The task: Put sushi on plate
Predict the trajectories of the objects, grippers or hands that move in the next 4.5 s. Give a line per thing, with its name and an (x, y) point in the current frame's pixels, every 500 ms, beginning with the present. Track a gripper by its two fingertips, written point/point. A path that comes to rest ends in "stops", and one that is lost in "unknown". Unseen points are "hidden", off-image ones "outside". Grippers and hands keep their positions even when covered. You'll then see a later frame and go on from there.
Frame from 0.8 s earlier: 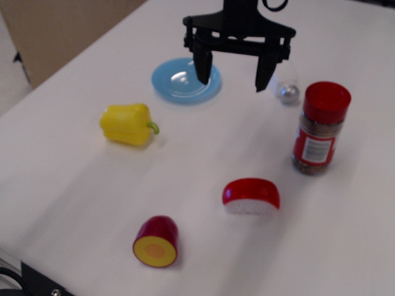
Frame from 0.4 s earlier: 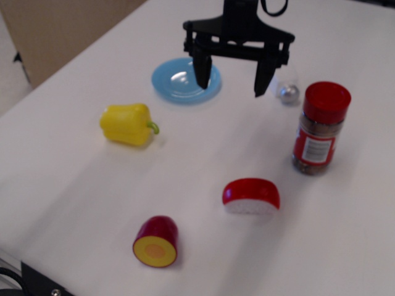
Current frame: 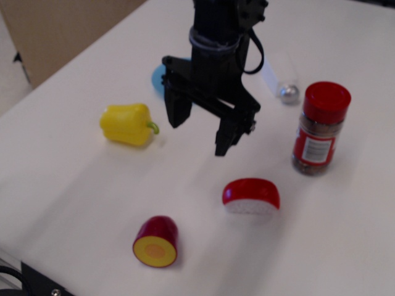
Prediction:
red and white sushi: (251, 197) (251, 197) (246, 194) (233, 187) (221, 180) (208, 162) (198, 99) (190, 74) (187, 79) (186, 81)
black robot gripper: (175, 127)/(219, 155) (197, 154)/(221, 197) (210, 173)/(229, 215) (203, 176)/(225, 210) (197, 178)/(221, 204) (190, 169)/(216, 185) (183, 112)/(212, 117) (175, 88)/(205, 87) (170, 91)/(205, 89) (162, 94)/(204, 92)

